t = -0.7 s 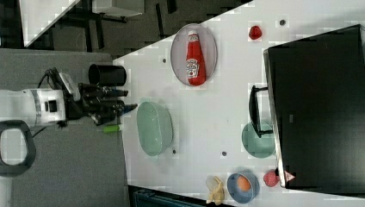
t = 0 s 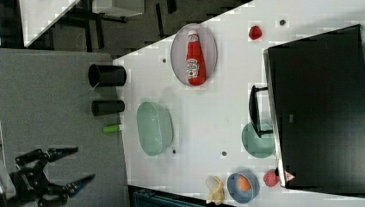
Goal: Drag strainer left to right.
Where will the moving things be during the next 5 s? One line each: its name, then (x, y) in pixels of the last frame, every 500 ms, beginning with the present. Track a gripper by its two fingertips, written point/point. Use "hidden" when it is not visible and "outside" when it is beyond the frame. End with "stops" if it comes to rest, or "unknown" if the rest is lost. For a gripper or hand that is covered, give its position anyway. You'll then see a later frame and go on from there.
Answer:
green oval strainer: (155, 129) (155, 129) (155, 129) (155, 129) (155, 129) (157, 128) (161, 127) (171, 124) (181, 122) (195, 120) (211, 120)
black robot gripper: (78, 149)/(95, 176) (109, 136)/(118, 157) (128, 128)/(133, 147) (143, 124)/(146, 144) (158, 122)/(160, 144) (159, 120)/(161, 141) (164, 117)/(166, 139) (175, 113)/(176, 136) (186, 109)/(186, 134) (201, 106)/(201, 132) (220, 104)/(220, 132)

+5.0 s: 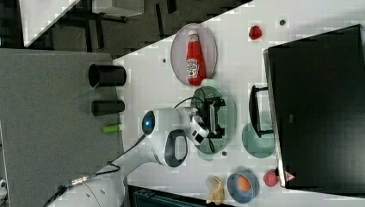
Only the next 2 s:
green oval strainer: (213, 120) (221, 122) stops
black robot gripper: (221, 104)/(221, 132) (232, 105)/(232, 133) (193, 110)/(201, 134) (146, 120)/(157, 146) (119, 127)/(132, 154)

